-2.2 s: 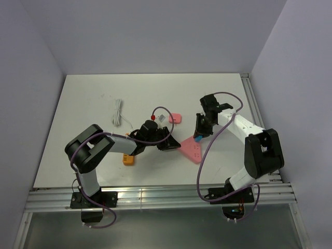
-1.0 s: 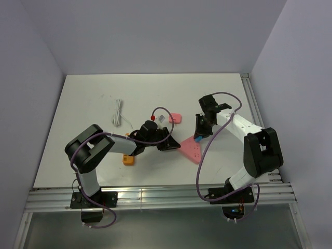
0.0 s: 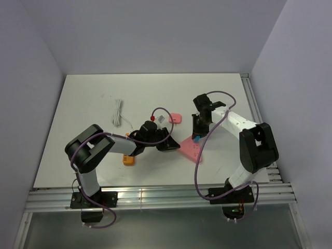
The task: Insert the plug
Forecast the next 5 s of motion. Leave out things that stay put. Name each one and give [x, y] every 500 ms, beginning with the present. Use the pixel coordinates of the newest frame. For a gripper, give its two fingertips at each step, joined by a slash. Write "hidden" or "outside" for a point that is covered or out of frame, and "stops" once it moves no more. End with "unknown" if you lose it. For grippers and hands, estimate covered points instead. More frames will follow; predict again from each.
pink triangular power strip: [190, 149] [190, 149] [189, 147] [187, 145] [183, 144] [182, 146] [184, 151] [185, 153] [185, 154] [185, 153] [184, 151]
blue plug: [197, 136] [196, 136] [194, 135] [191, 132] [188, 131] [186, 133] [187, 138] [190, 141] [191, 142] [190, 141] [188, 139]
robot's left gripper: [177, 147]/[179, 146] [177, 147]/[179, 146] [176, 147]/[179, 146] [173, 144]/[175, 143] [169, 144]/[172, 143] [169, 145]/[171, 144] [170, 150]/[172, 149] stops
robot's right gripper: [193, 138]/[195, 138] [192, 139]/[195, 139] [191, 138]/[193, 138] [187, 135]/[189, 135] [183, 133]/[185, 134] [182, 133]/[185, 134] [179, 138]/[186, 139] [186, 142]/[190, 143] [188, 143]/[191, 143] [186, 141]/[189, 141] [185, 140]/[187, 140]

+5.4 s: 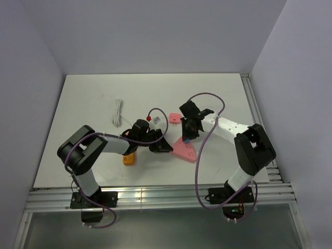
robot's left gripper: [170, 151]/[172, 150] [170, 151]/[172, 150] [170, 151]/[172, 150] [171, 152]/[173, 152] [171, 152]/[173, 152] [170, 152]/[173, 152] [170, 152]/[172, 152] [164, 151]/[173, 150] [153, 142]/[162, 143] [149, 141]/[158, 143] [148, 142]/[156, 143]
robot's right gripper: [184, 142]/[186, 142] [183, 140]/[186, 140] [180, 139]/[186, 139] [183, 140]/[190, 140] [188, 142]/[191, 142] [187, 143]/[189, 143] [183, 141]/[190, 142] [175, 121]/[191, 123] [171, 121]/[186, 122] [168, 118]/[182, 119] [168, 119]/[180, 120]

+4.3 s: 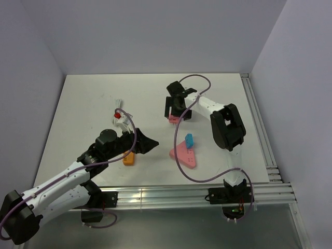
pink square plug: [175, 119] [174, 119] [172, 115] [167, 121] [164, 127] [163, 131] [162, 136] [165, 149] [167, 154] stops
robot's left gripper: [149, 140]/[158, 142] [148, 141]/[157, 143] [146, 141]/[155, 142] [153, 135]/[164, 138] [158, 133]/[168, 135] [163, 133]/[165, 133] [161, 140]/[163, 140] [165, 154]/[165, 155] [166, 157]/[167, 158] [162, 147]/[165, 152] [161, 146]/[164, 149]
robot's right gripper: [169, 118]/[184, 120] [169, 119]/[180, 120] [168, 118]/[179, 121] [161, 120]/[171, 125] [159, 125]/[168, 131] [158, 127]/[167, 134] [168, 130]/[178, 131] [171, 150]/[173, 144] [171, 155]/[171, 154] stops

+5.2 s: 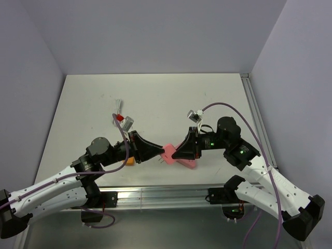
robot's right gripper: [172, 156]/[172, 154] [171, 160]/[171, 155] [168, 163]/[167, 158] [165, 163]/[165, 160] [165, 163]/[165, 162] [164, 162]/[165, 159] [166, 159]/[166, 156] [167, 161]/[166, 158] [167, 164]/[167, 161] [166, 163]/[166, 161] [167, 157]/[168, 156]

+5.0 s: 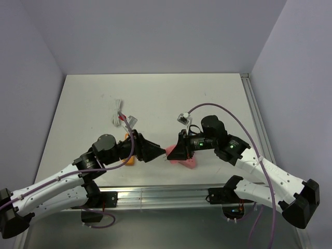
pink square plug: [174, 155] [195, 154] [198, 156] [196, 156] [195, 157] [194, 157] [192, 158] [191, 158] [191, 158] [189, 160] [187, 159]
robot's left gripper: [159, 146]/[165, 150] [159, 142]/[167, 144] [162, 144]/[171, 146] [165, 147]/[174, 148] [166, 149]/[174, 150] [166, 149]/[174, 150] [168, 150]/[174, 151] [168, 151]/[174, 151] [172, 149]/[172, 149] [172, 148]/[172, 148] [167, 150]/[176, 151]
robot's right gripper: [167, 157]/[168, 156] [191, 153]/[194, 153] [194, 157]/[197, 157] [191, 156]/[194, 156] [190, 158]/[192, 158] [190, 158]/[193, 158] [187, 160]/[190, 160] [187, 160]/[190, 160] [187, 161]/[190, 161] [184, 162]/[187, 162] [183, 162]/[186, 162]

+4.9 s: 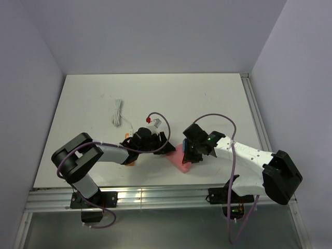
robot's left gripper: [170, 149]/[175, 149] [161, 156]/[170, 157] [160, 157]/[169, 158] [162, 154]/[169, 154] [163, 153]/[170, 152] [165, 151]/[170, 151] [167, 151]/[172, 150] stops

